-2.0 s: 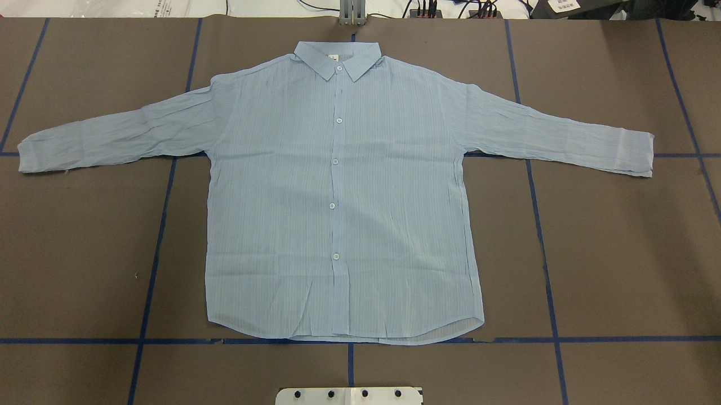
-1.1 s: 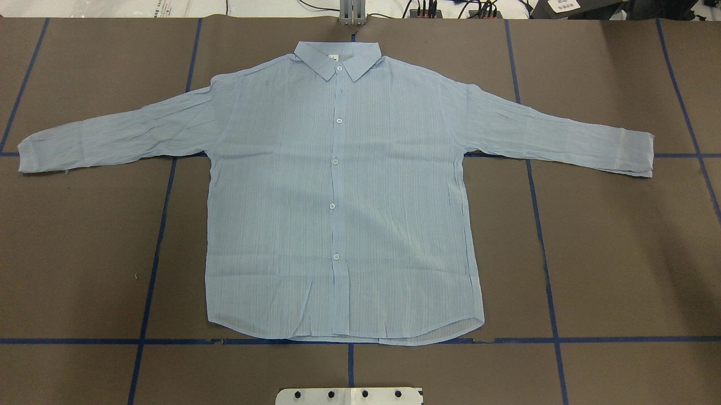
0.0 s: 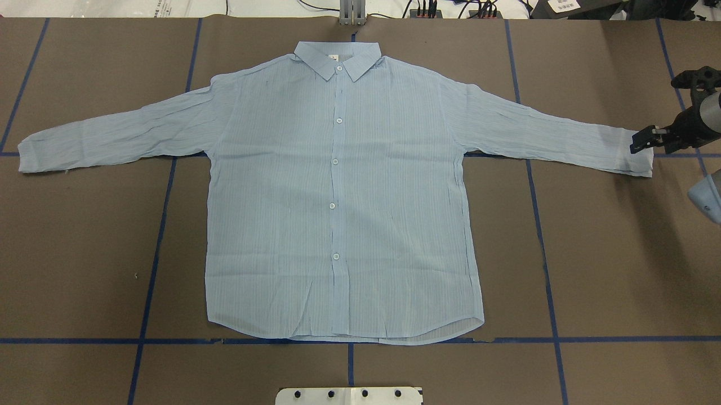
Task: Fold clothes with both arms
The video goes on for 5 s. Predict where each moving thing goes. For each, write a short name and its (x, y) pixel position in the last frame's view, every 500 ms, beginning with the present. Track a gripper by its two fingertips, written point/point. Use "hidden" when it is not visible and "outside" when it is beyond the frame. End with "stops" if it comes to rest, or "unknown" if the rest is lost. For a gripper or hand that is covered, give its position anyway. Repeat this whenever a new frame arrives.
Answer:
robot's right gripper: (633, 150)/(665, 150) (633, 151)/(659, 151) (644, 152)/(645, 152) (641, 149)/(641, 149) (638, 151)/(651, 152) (640, 152)/(653, 153) (642, 154)/(653, 154) (646, 152)/(646, 152) (621, 123)/(621, 124) (560, 102)/(561, 102) (464, 94)/(465, 94)

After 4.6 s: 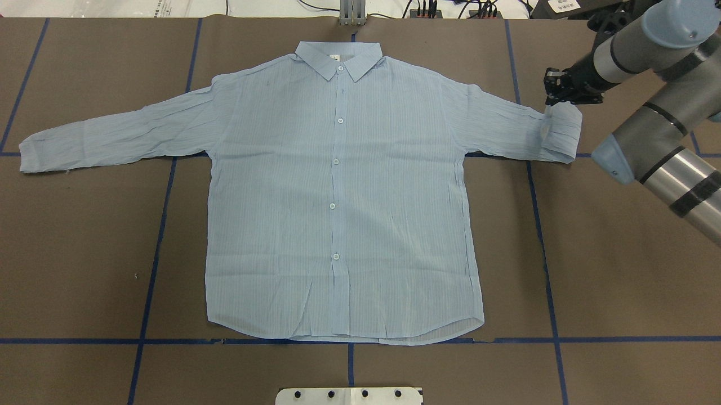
robot's left gripper: outside outside outside outside outside outside outside outside outside outside outside/(5, 138)
robot's right gripper: (545, 102)/(545, 102) (447, 89)/(447, 89) (354, 91)/(354, 91) (302, 134)/(302, 134) (279, 148)/(279, 148) (265, 148)/(279, 149) (279, 127)/(323, 129) (402, 86)/(448, 79) (569, 80)/(614, 63) (687, 118)/outside (711, 131)/outside

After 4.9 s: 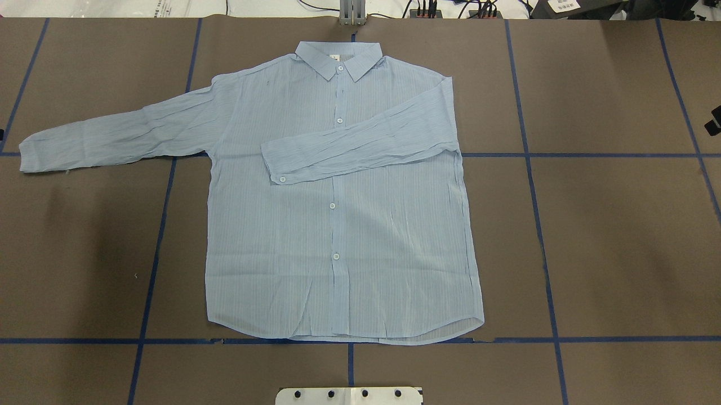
robot's left gripper: outside/(1, 135) outside/(20, 142) (5, 152)/(37, 155) (14, 160)/(42, 163) (13, 161)/(39, 163) (13, 163)/(38, 165) (18, 165)/(37, 167) (23, 166)/(33, 167) (42, 151)/(42, 151) (89, 123)/(89, 123) (207, 104)/(207, 104)

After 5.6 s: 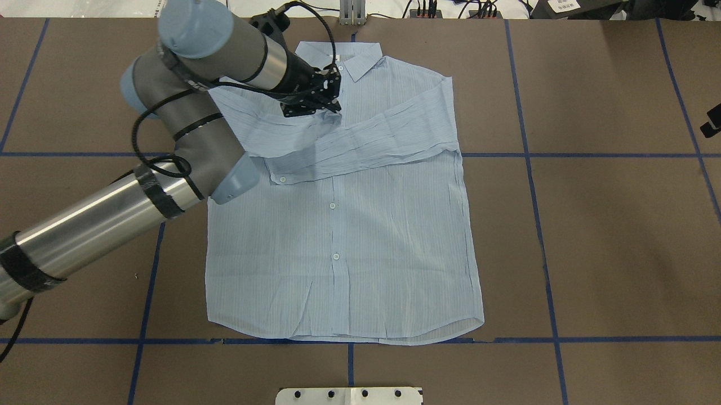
robot's left gripper: (335, 108)/(336, 108) (381, 140)/(382, 140) (405, 177)/(415, 173) (370, 201)/(409, 194) (295, 208)/(335, 204) (235, 240)/(281, 239) (209, 303)/(255, 305) (196, 320)/(239, 321) (194, 316)/(231, 316) (199, 305)/(229, 304) (203, 302)/(232, 300)
robot's right gripper: (706, 133)/outside (707, 135)/outside (708, 136)/outside (696, 134)/outside (624, 174)/(673, 173) (563, 243)/(613, 246) (524, 307)/(575, 313) (512, 327)/(562, 332) stops

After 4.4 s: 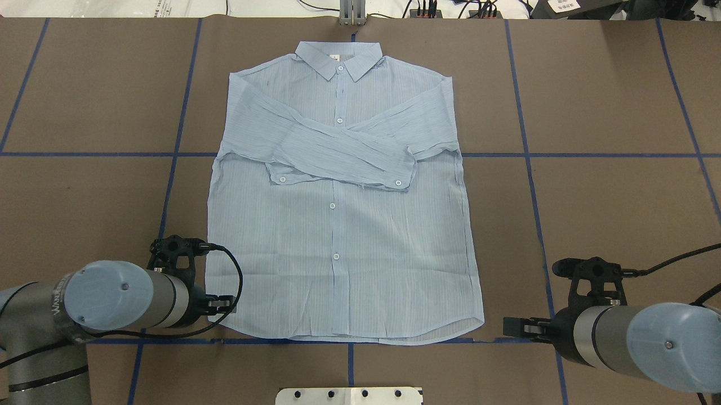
robot's left gripper: (199, 307)/(230, 306) (202, 302)/(231, 300) (211, 301)/(231, 300) (214, 301)/(222, 301) (212, 303)/(220, 303) (217, 304)/(218, 304) stops
robot's right gripper: (511, 326)/(561, 332) (511, 326)/(561, 332) (511, 326)/(561, 332) (511, 326)/(561, 332) (512, 326)/(562, 332) (513, 325)/(563, 331) (502, 316)/(546, 324) (485, 315)/(515, 322) (473, 315)/(499, 321) (471, 318)/(493, 322) (470, 317)/(487, 321)

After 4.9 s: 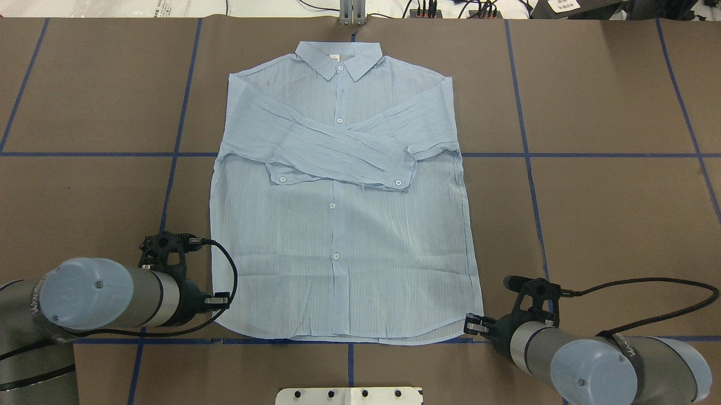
light blue button-up shirt: (342, 200) (342, 200) (342, 200) (348, 215) (352, 226) (355, 235) (358, 244) (359, 239) (359, 228) (359, 218) (359, 216)
robot's left gripper: (218, 304)/(218, 304) (218, 304)/(218, 304) (219, 304)/(219, 304) (222, 313)/(223, 313) (217, 358)/(217, 358) outside (211, 328)/(211, 328) (225, 248)/(225, 248) (230, 206)/(230, 206) (227, 177)/(227, 177) (234, 170)/(235, 170)
robot's right gripper: (469, 318)/(487, 321) (472, 316)/(486, 318) (481, 316)/(481, 316) (495, 324)/(495, 324) (522, 383)/(522, 383) outside (520, 314)/(520, 314) (492, 241)/(492, 241) (480, 200)/(480, 200) (478, 169)/(478, 169) (487, 154)/(487, 154)

